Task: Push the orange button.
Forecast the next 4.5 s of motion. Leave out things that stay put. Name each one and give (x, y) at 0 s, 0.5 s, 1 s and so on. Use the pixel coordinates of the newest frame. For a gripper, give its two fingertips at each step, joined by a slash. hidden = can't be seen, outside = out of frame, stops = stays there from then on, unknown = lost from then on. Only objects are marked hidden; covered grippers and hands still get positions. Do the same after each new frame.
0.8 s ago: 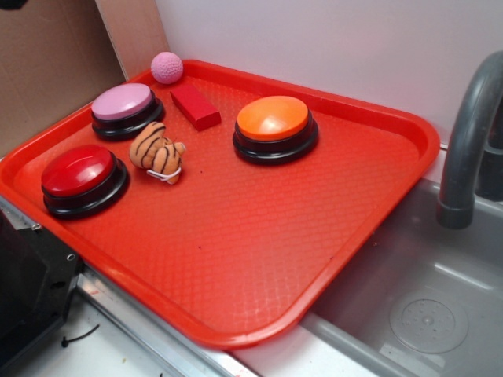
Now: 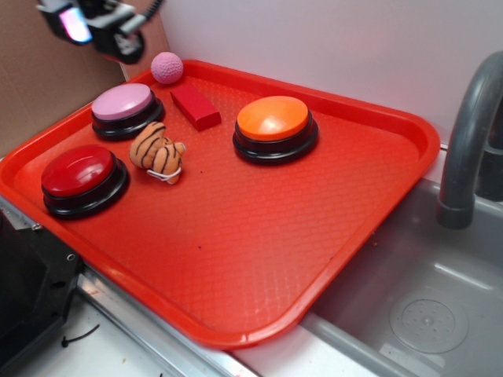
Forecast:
robot's right gripper: (92, 43)/(133, 54) (118, 51)/(159, 66) (162, 55)/(204, 74) (213, 89)/(250, 107) (254, 100)/(292, 118) (269, 103)/(307, 125) (256, 92)/(295, 115) (247, 68)/(288, 91) (239, 60)/(281, 82) (226, 53)/(269, 75)

